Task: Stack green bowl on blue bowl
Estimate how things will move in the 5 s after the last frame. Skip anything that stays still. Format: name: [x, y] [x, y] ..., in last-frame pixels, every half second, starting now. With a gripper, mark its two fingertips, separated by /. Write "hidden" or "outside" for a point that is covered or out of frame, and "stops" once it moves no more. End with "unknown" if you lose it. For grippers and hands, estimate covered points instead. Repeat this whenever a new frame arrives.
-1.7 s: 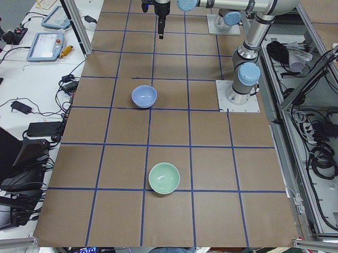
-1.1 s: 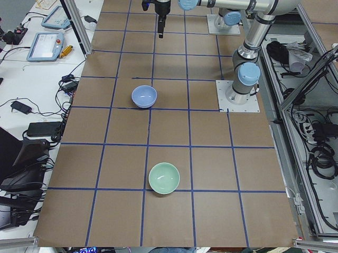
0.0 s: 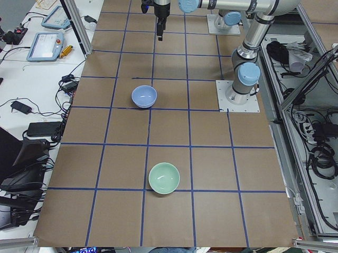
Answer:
robot's left gripper: [160, 41]/[163, 31] [159, 55]/[163, 44] [157, 82]/[165, 69] [158, 111]/[170, 100] [163, 139]/[178, 129] [169, 162]/[186, 155] [172, 178]/[189, 176] [173, 179]/[190, 179] [173, 179]/[190, 179] [175, 180]/[189, 179] [178, 180]/[186, 179]

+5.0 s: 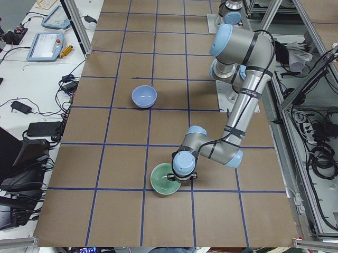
green bowl: [166, 179] [167, 179] [168, 180] [168, 180] [166, 179] [163, 172] [155, 149] [150, 121] [146, 92] [143, 87] [141, 87]
robot's left gripper: [178, 180]/[186, 179] [181, 180]/[183, 180] [181, 180]/[182, 180] [181, 180]/[182, 180] [181, 179]/[182, 179] [178, 175]/[179, 175] [170, 152]/[171, 152] [162, 116]/[163, 117] [160, 92]/[161, 92] [155, 86]/[156, 86] [152, 87]/[153, 87]

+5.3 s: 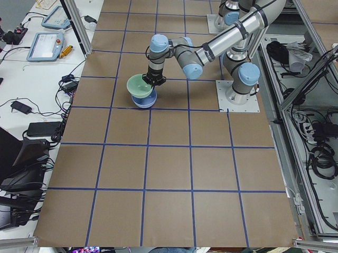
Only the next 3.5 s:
green bowl: [139, 86] [142, 91] [144, 95] stops
robot's left gripper: [152, 88]/[153, 88] [148, 85]/[158, 86] [144, 70]/[159, 69] [147, 58]/[160, 53] [153, 49]/[164, 41] [160, 49]/[165, 38] [163, 45]/[165, 35] [161, 41]/[163, 31]

